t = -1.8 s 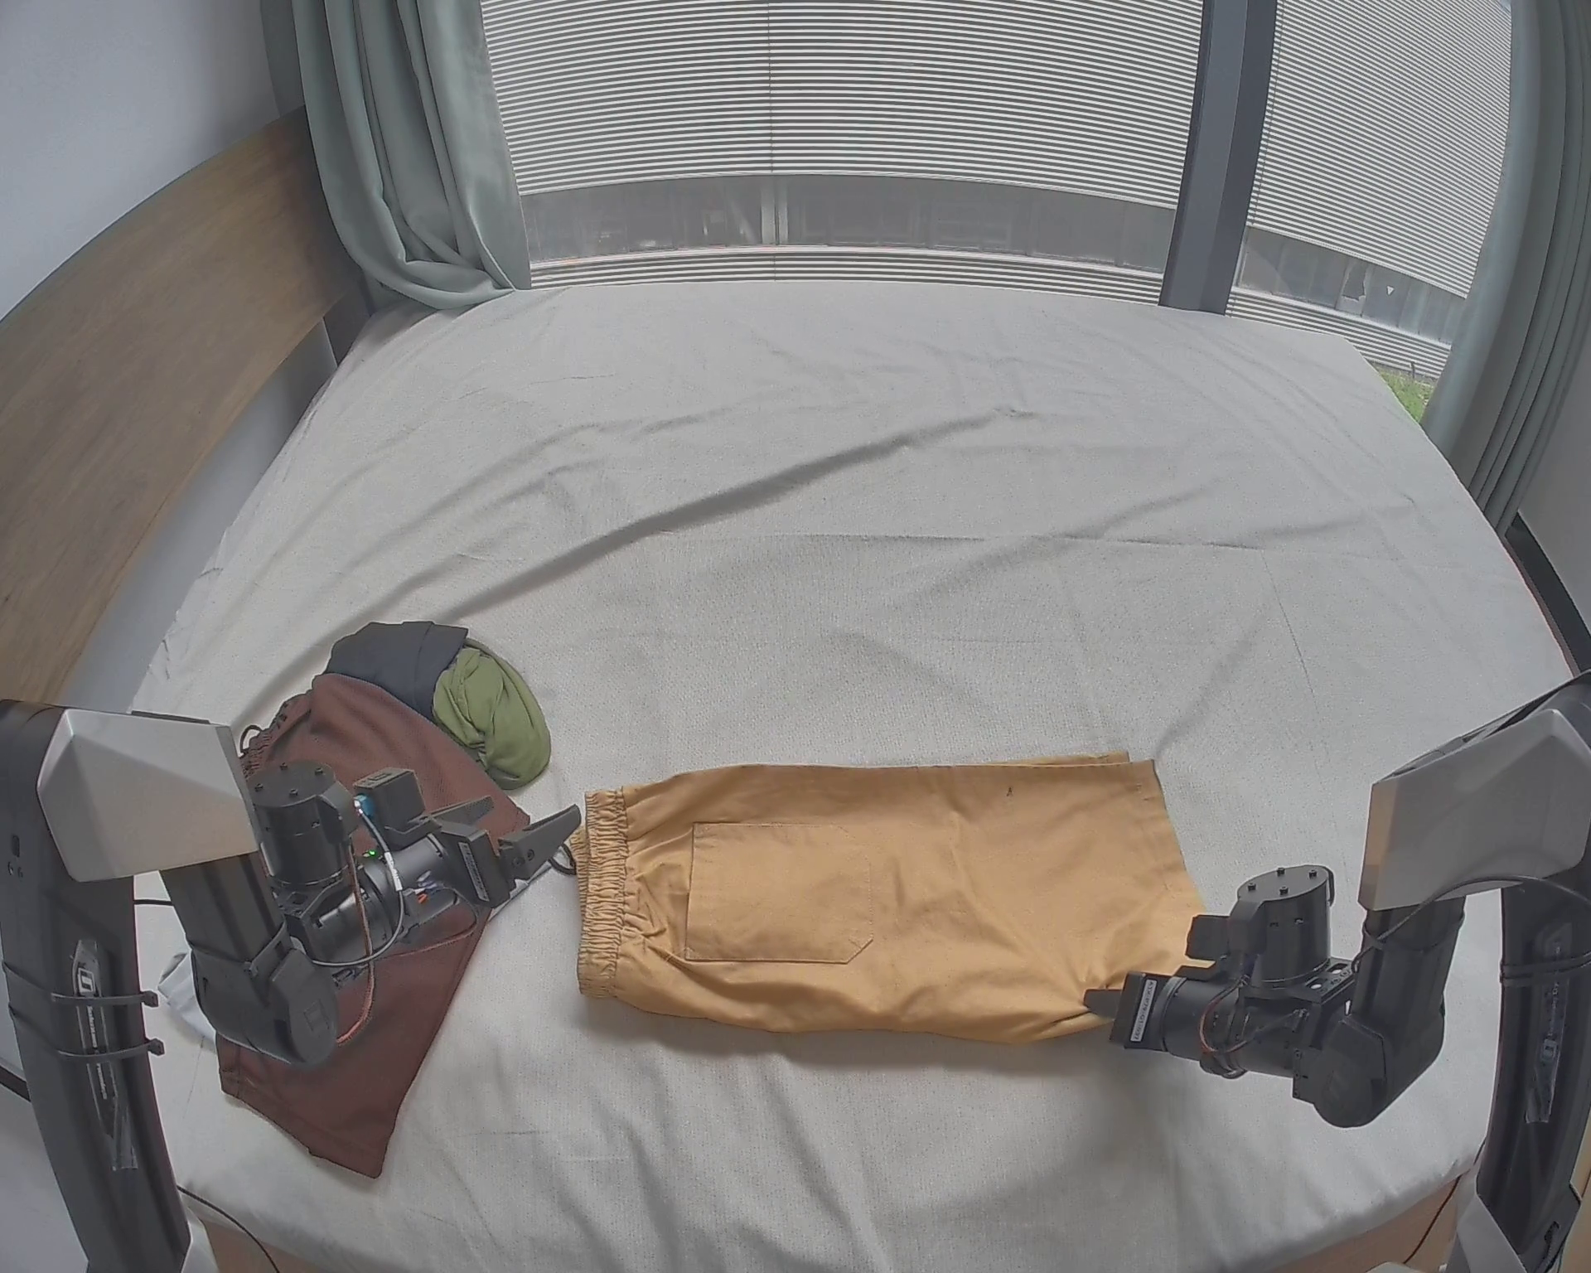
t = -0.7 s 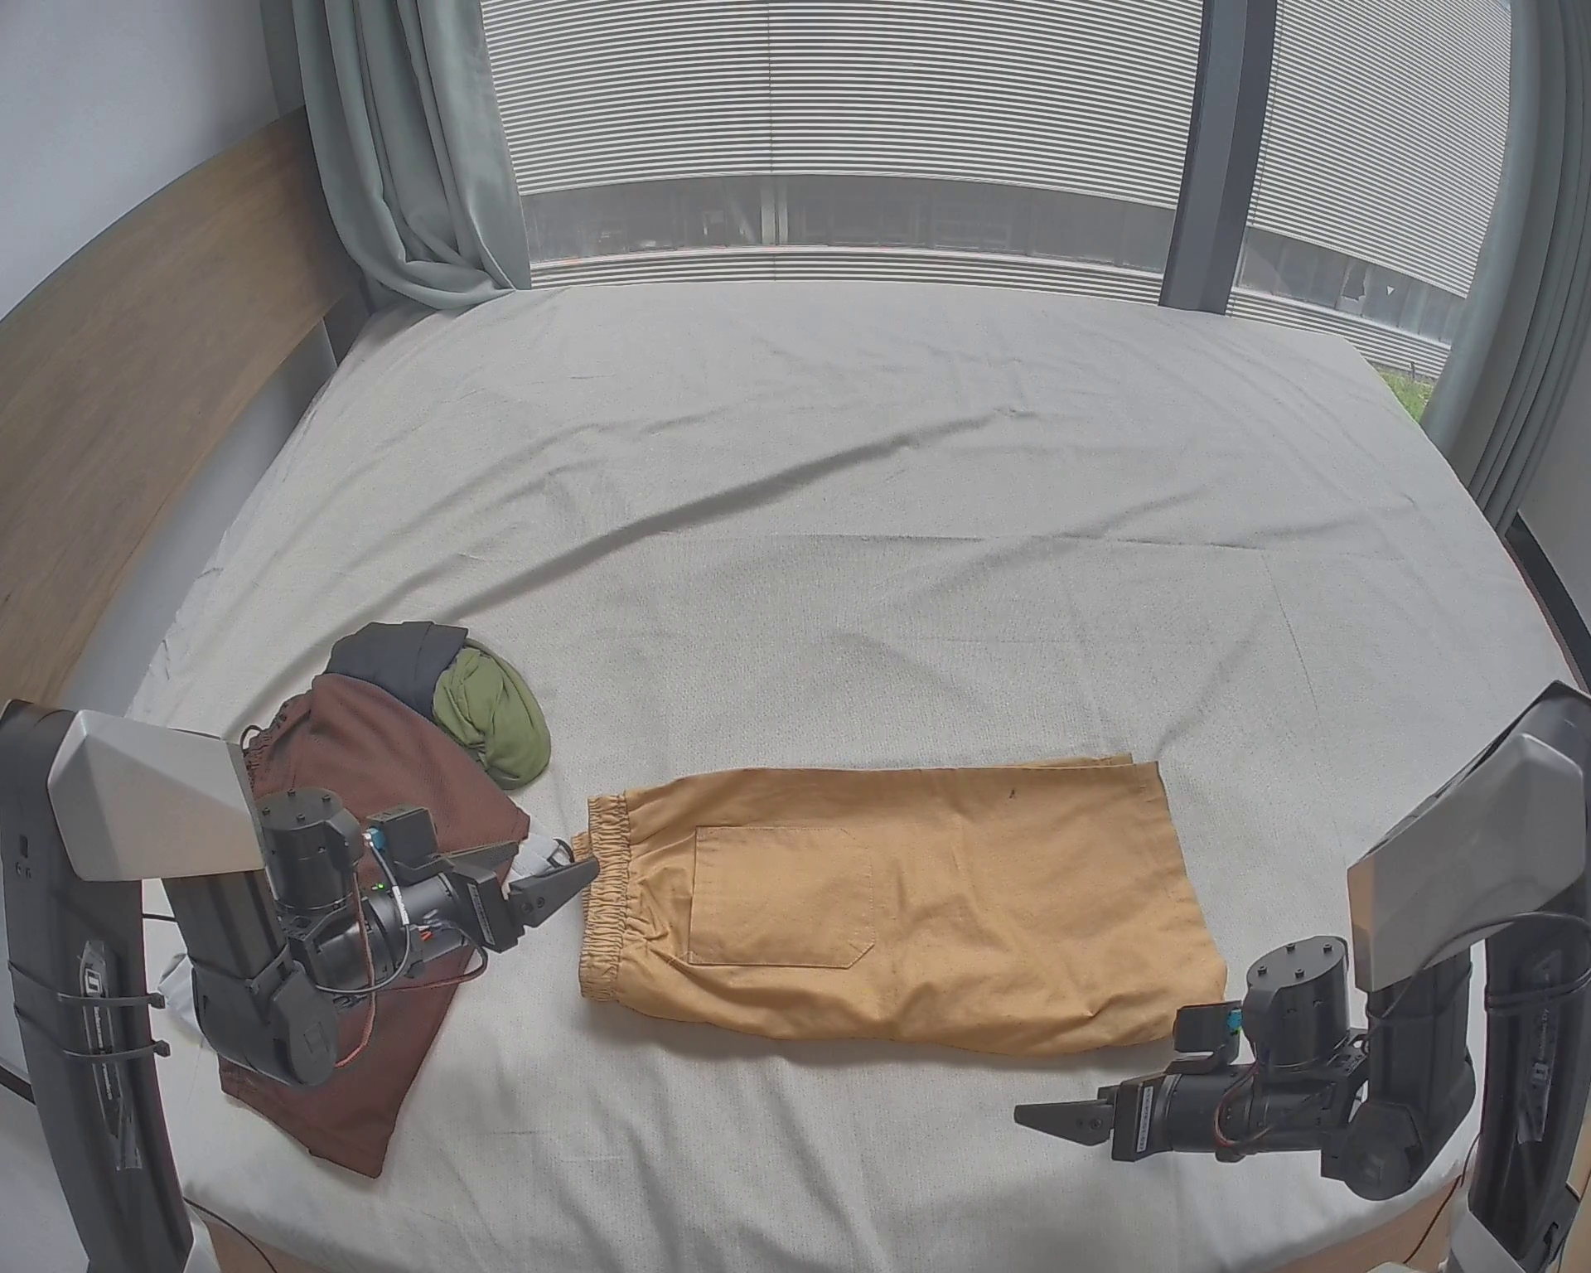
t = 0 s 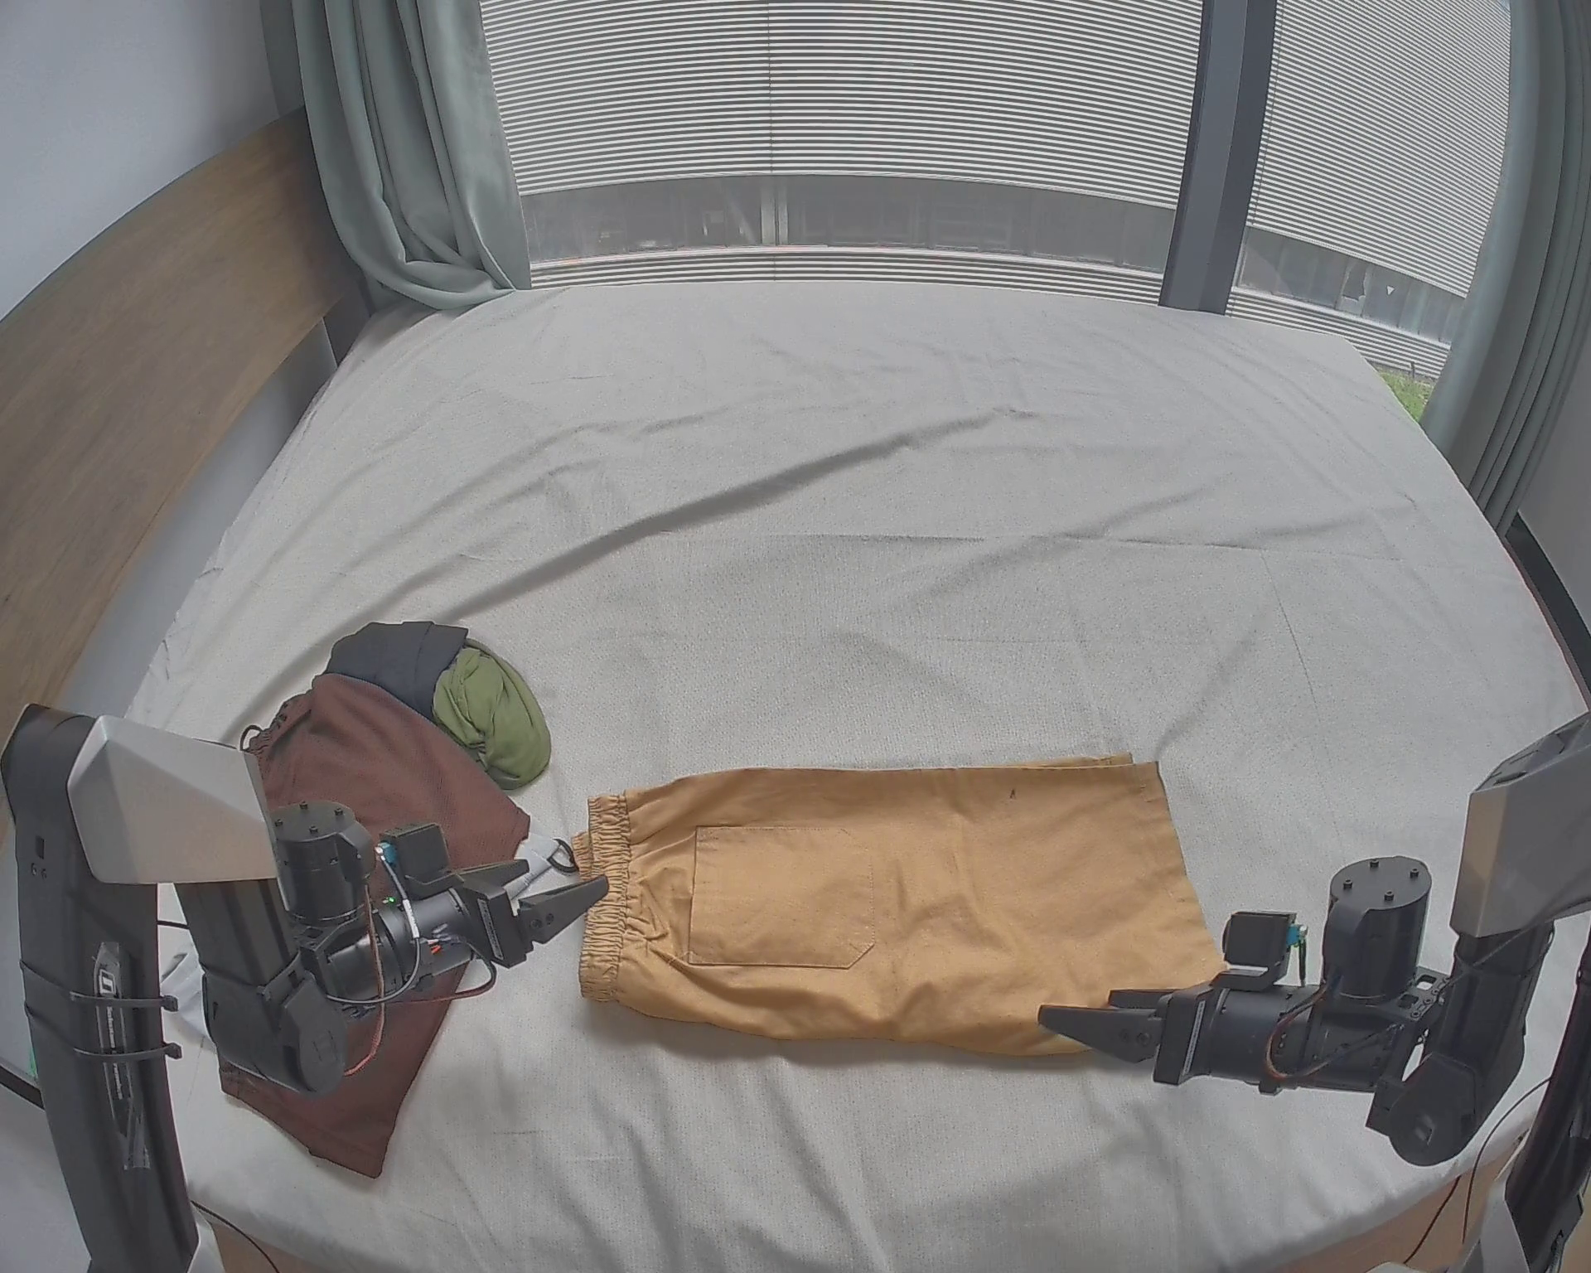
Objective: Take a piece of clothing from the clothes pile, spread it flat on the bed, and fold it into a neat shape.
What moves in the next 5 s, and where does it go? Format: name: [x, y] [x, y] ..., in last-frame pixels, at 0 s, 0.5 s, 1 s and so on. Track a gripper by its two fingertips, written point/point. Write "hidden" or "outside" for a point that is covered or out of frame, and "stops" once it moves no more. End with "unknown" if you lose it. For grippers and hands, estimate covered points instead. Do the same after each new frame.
tan shorts: [897, 908] [897, 908] [897, 908] [897, 908] [897, 908] [897, 909] [893, 911] [865, 911] [830, 906] [810, 909] [791, 915]
robot's left gripper: [528, 865]/[604, 884] [546, 899]/[619, 907] [569, 929]/[645, 928] [596, 913]/[668, 883] [604, 904]/[674, 870] [632, 899]/[654, 888] [633, 906]/[643, 902] [588, 888]/[597, 882] [547, 855]/[556, 849] [541, 876]/[549, 871] [501, 875]/[508, 870]
robot's right gripper: [1051, 1000]/[1119, 985] [1074, 975]/[1139, 966] [1070, 980]/[1136, 970] [1068, 982]/[1134, 972] [1068, 983]/[1134, 973] [1068, 983]/[1134, 973] [1066, 987]/[1133, 977] [1066, 989]/[1132, 980] [1065, 992]/[1131, 982] [1060, 1000]/[1128, 988] [1057, 1006]/[1125, 993]

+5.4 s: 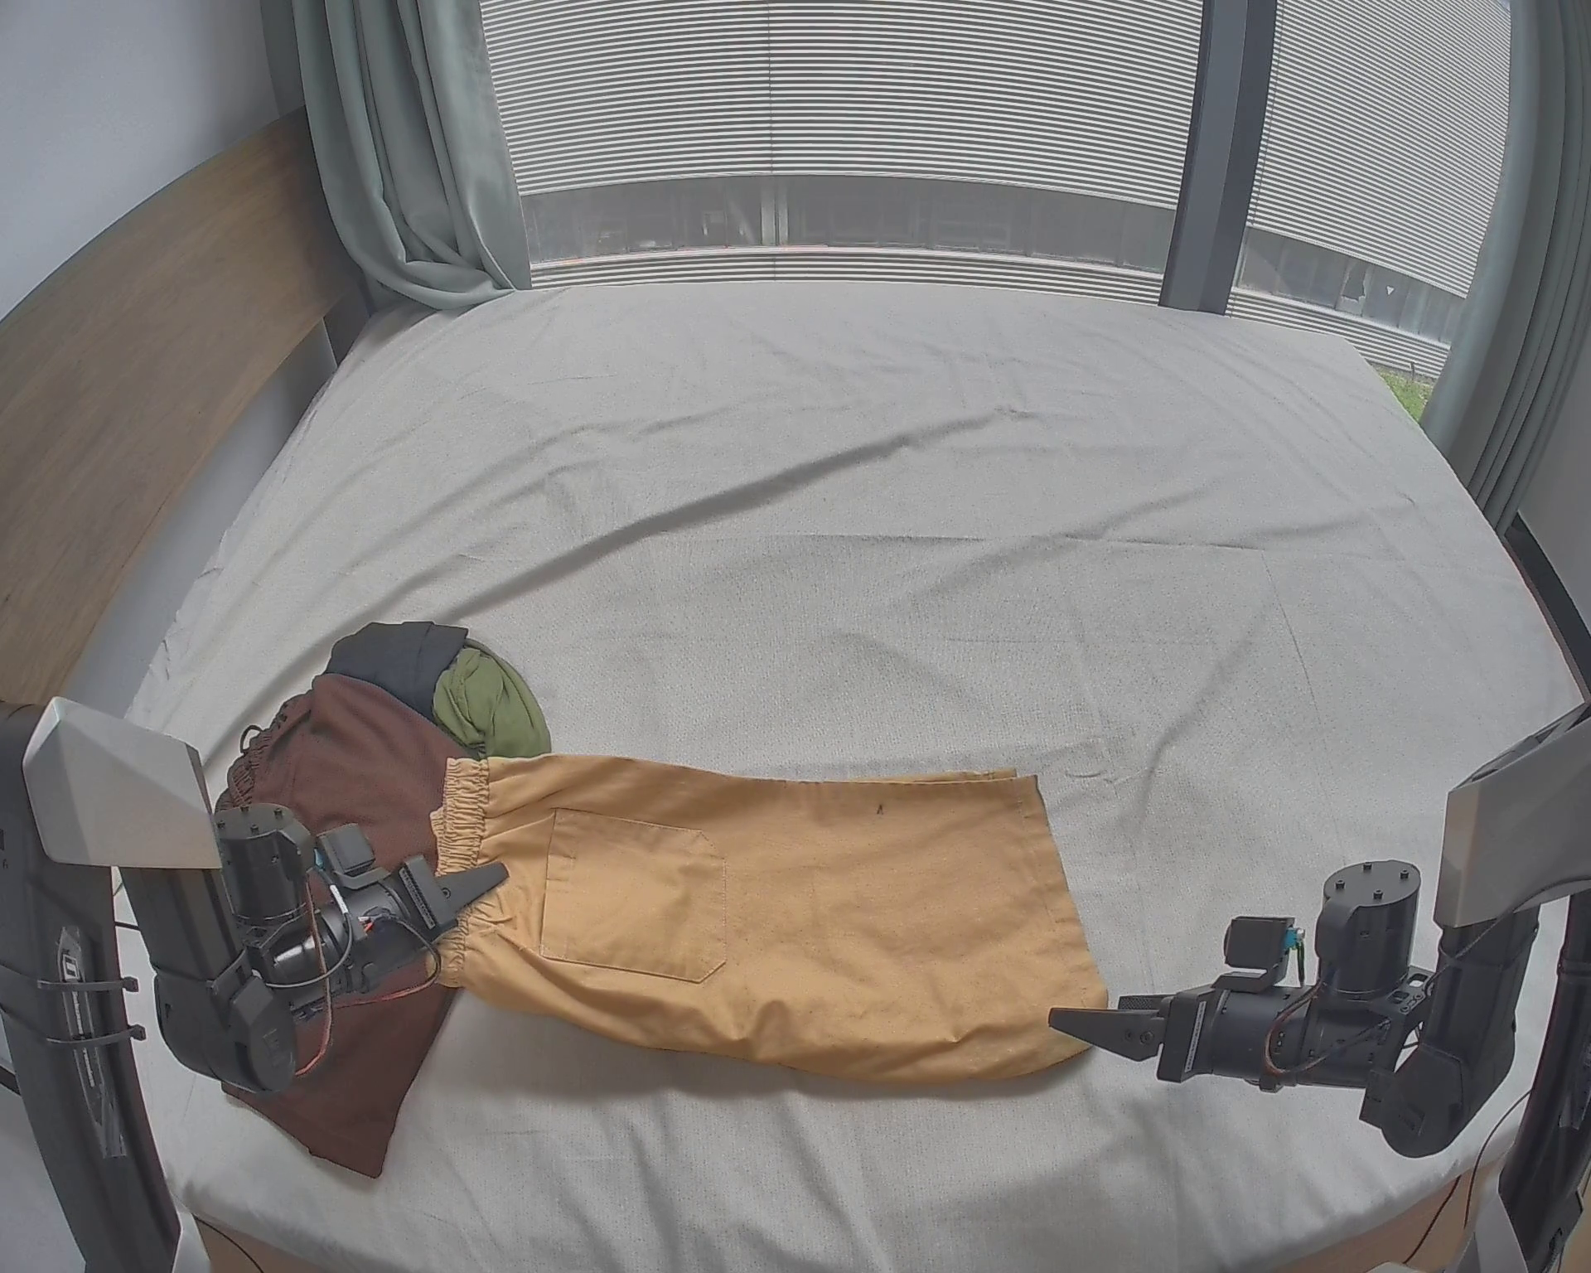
tan shorts: [771, 917] [803, 913] [836, 912] [862, 912] [886, 912] [907, 913] [918, 917] [926, 921] stops
robot's left gripper: [493, 873]/[501, 867] [569, 852]/[577, 847] [639, 843]/[647, 839] [729, 821]/[738, 817] [780, 810]/[789, 805] [844, 821]/[853, 817] [889, 840]/[899, 836] [918, 858]/[928, 854] [913, 869]/[943, 856] [872, 864]/[944, 833] [794, 849]/[869, 820]
robot's right gripper: [1056, 1010]/[1124, 996] [1046, 1017]/[1116, 1002] [1046, 1018]/[1115, 1002] [1047, 1015]/[1117, 999] [1054, 975]/[1122, 962] [1073, 926]/[1140, 919] stops

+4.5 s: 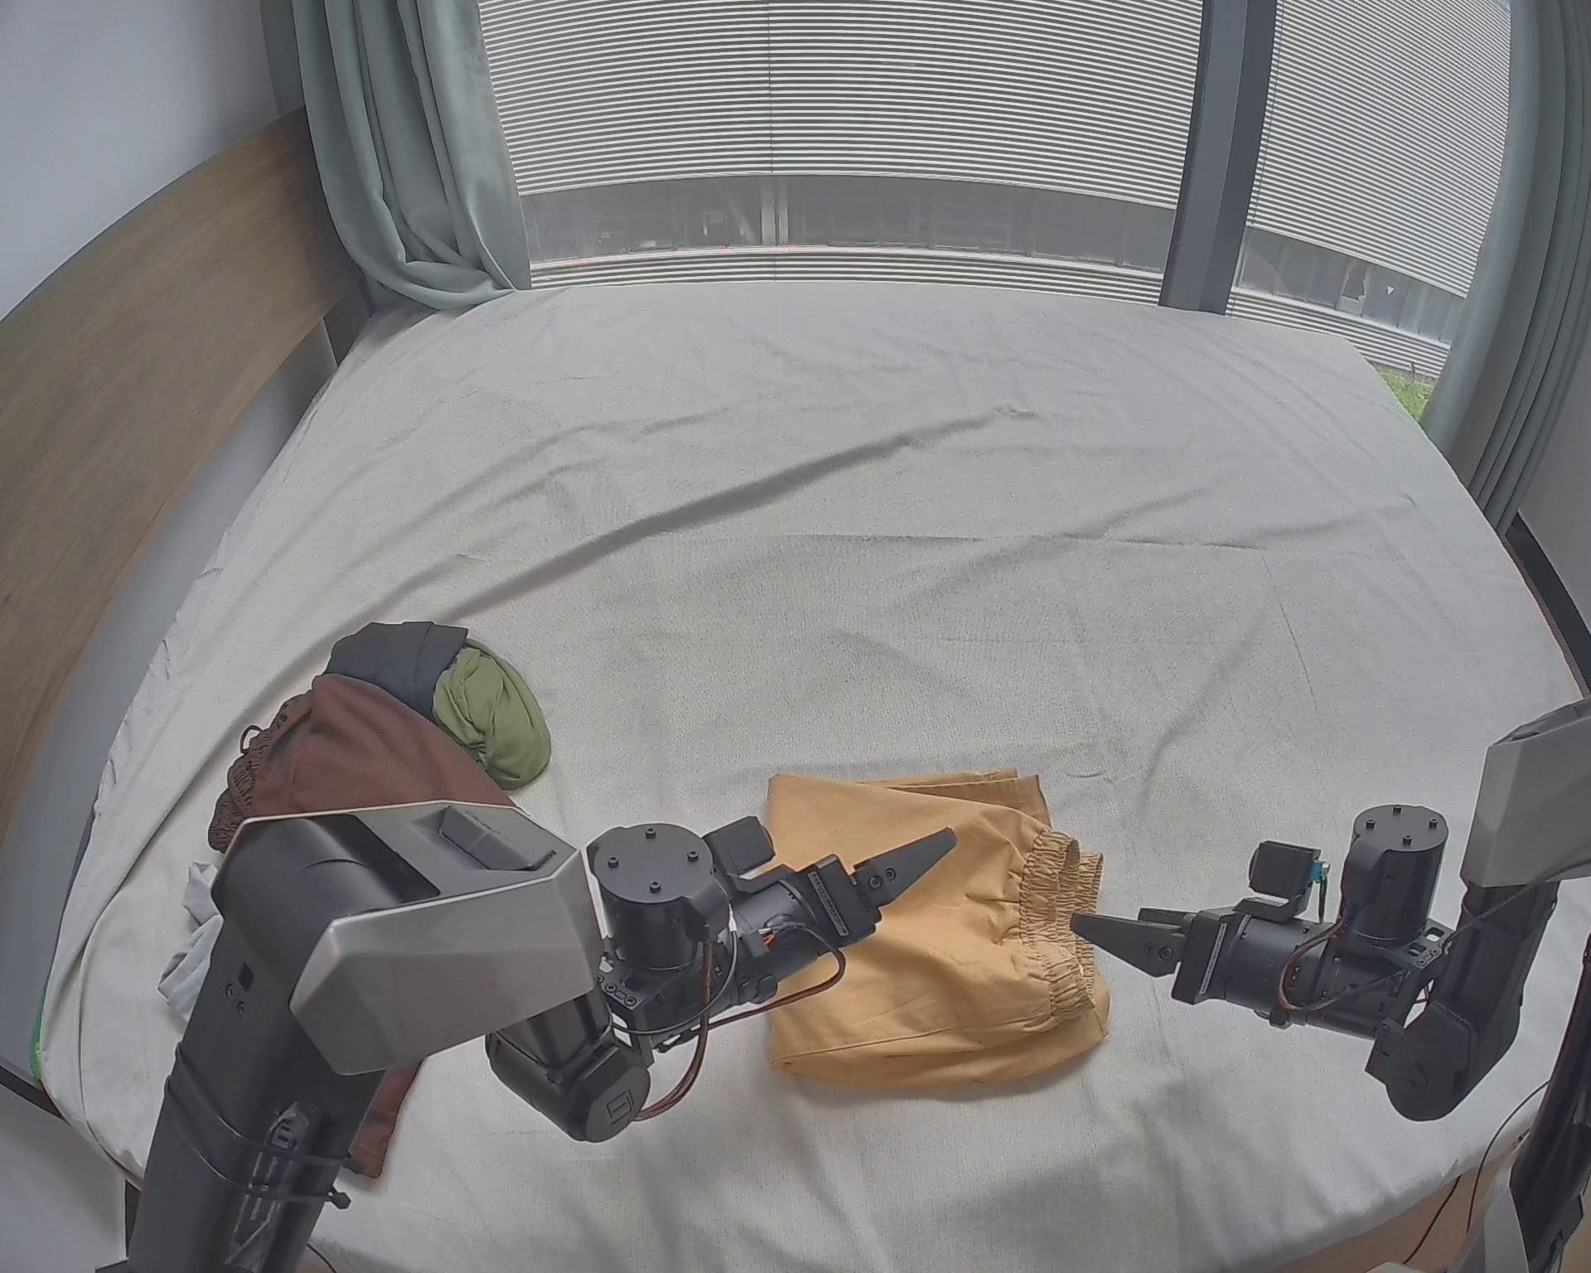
robot's left gripper: [872, 864]/[944, 833] [794, 849]/[869, 820] [640, 895]/[718, 922] [503, 879]/[574, 949] [481, 884]/[547, 957] [473, 890]/[536, 967] stops
robot's right gripper: [1078, 914]/[1145, 908] [1076, 919]/[1142, 913] [1073, 925]/[1141, 918] [1071, 933]/[1138, 926] [1067, 949]/[1135, 943] [1060, 978]/[1132, 975] [1039, 996]/[1111, 1004] [997, 982]/[1064, 1003] [990, 964]/[1040, 984] [1004, 974]/[1018, 979] [996, 945]/[1010, 951]

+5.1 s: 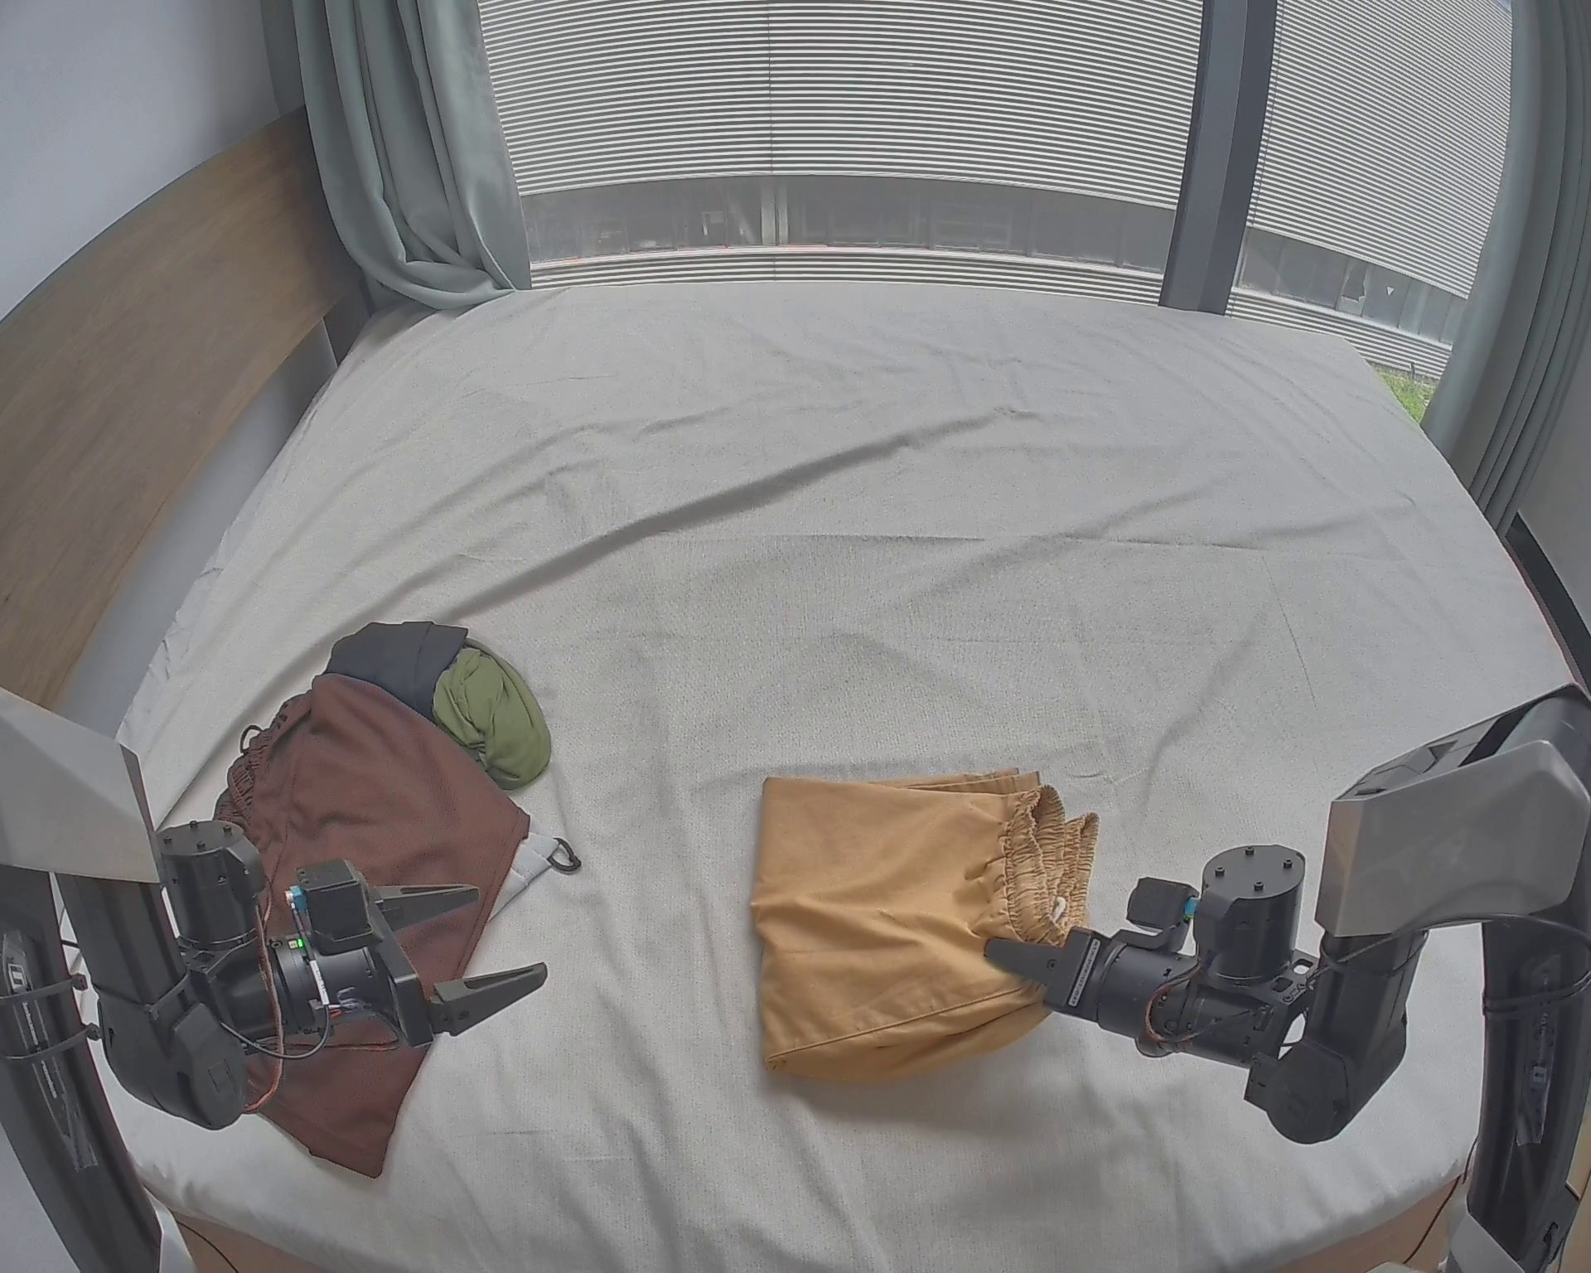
tan shorts: [912, 922] [902, 890] [892, 858] [871, 789] [849, 729] [829, 680] [808, 631] [802, 627] [817, 690] [833, 753] [836, 763]
robot's right gripper: [991, 937]/[1005, 942] [976, 882]/[989, 886] [953, 809]/[966, 814] [930, 723]/[943, 730] [901, 622]/[915, 632] [870, 588]/[885, 599] [847, 557]/[861, 568] [843, 556]/[857, 566] [880, 709]/[893, 718] [904, 785]/[917, 792] [882, 806]/[948, 839]

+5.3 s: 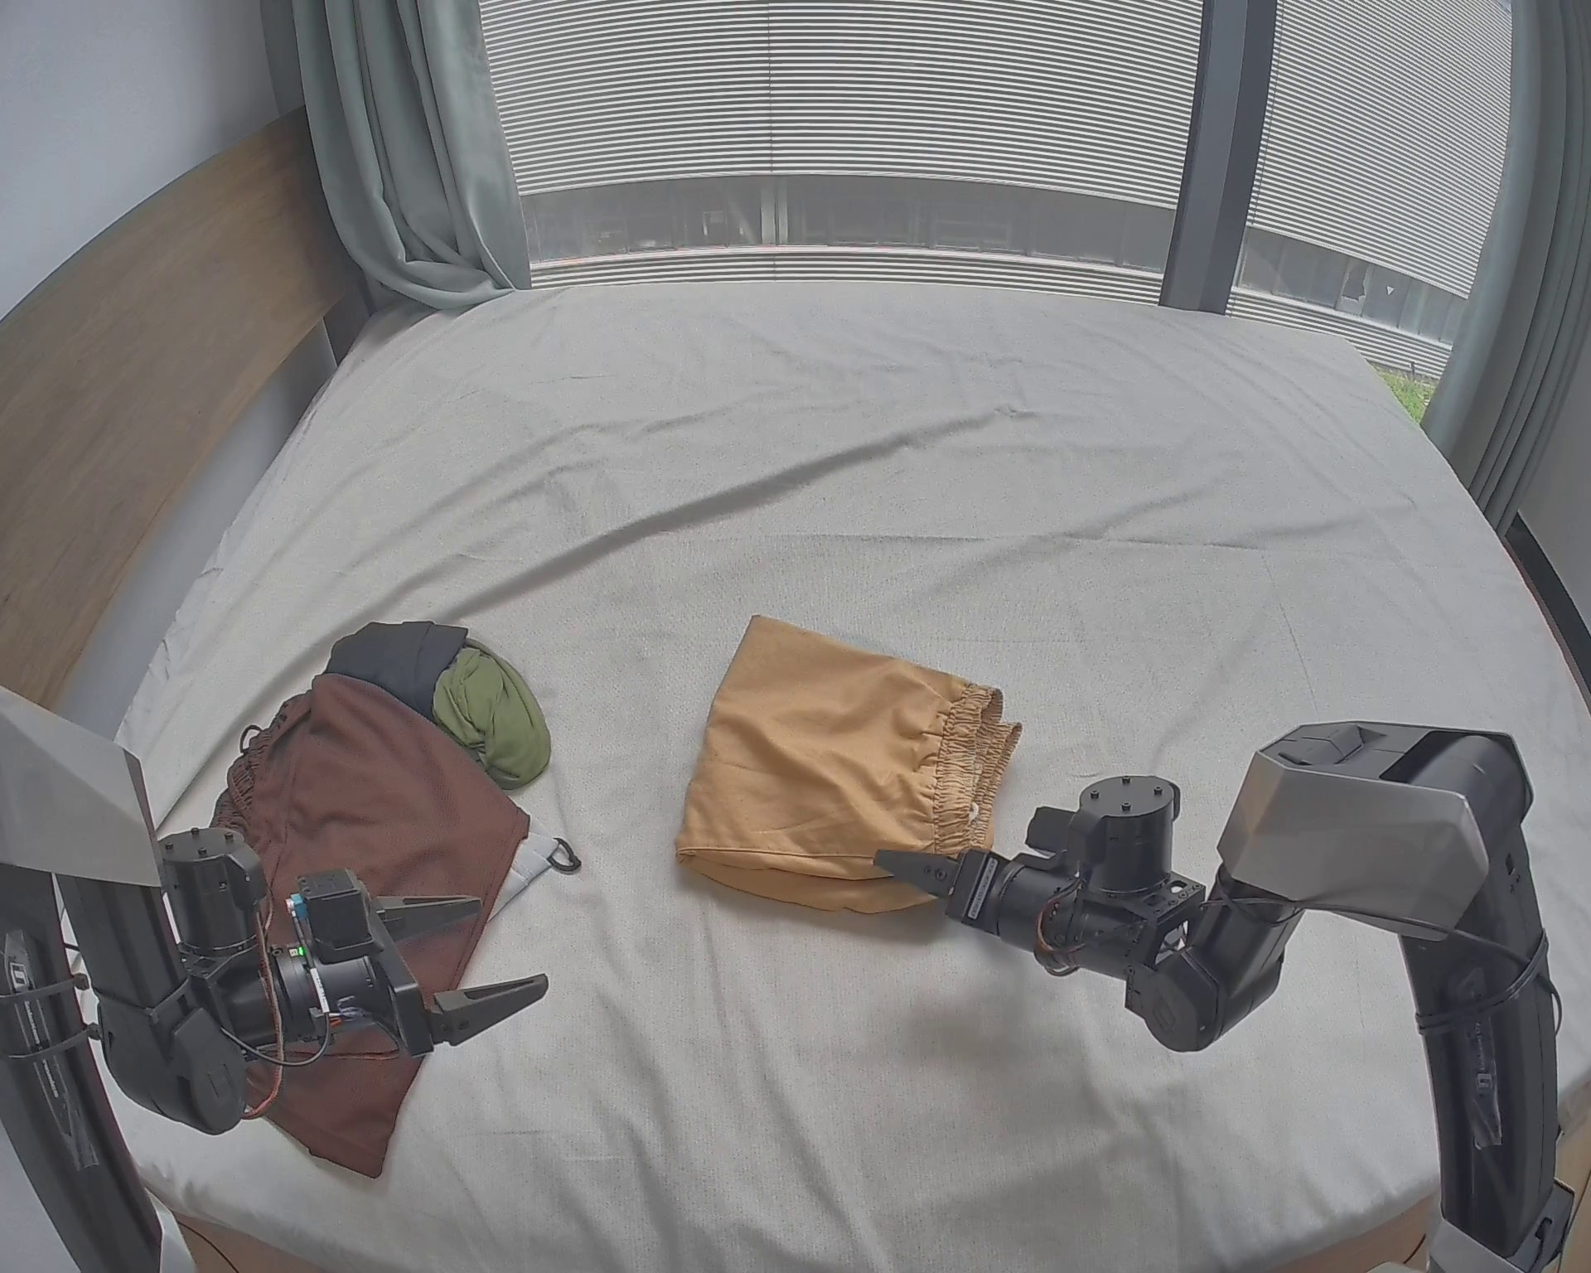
robot's left gripper: [477, 903]/[539, 979] [477, 903]/[539, 979] [478, 904]/[539, 980] [477, 904]/[539, 980] [491, 897]/[552, 980] [513, 889]/[571, 1011] [445, 854]/[506, 1039] [386, 897]/[448, 1105] [297, 1081]/outside [148, 1078]/[265, 1207] [71, 1058]/[182, 1123]
robot's right gripper: [878, 858]/[950, 886] [811, 824]/[886, 849] [871, 741]/[934, 775] [883, 789]/[947, 818] [904, 728]/[972, 755] [1047, 778]/[1138, 757] [1258, 752]/[1344, 726] [1441, 788]/[1510, 757] [1511, 969]/[1573, 910] [1504, 1050]/[1584, 998] [1507, 1055]/[1589, 1002]

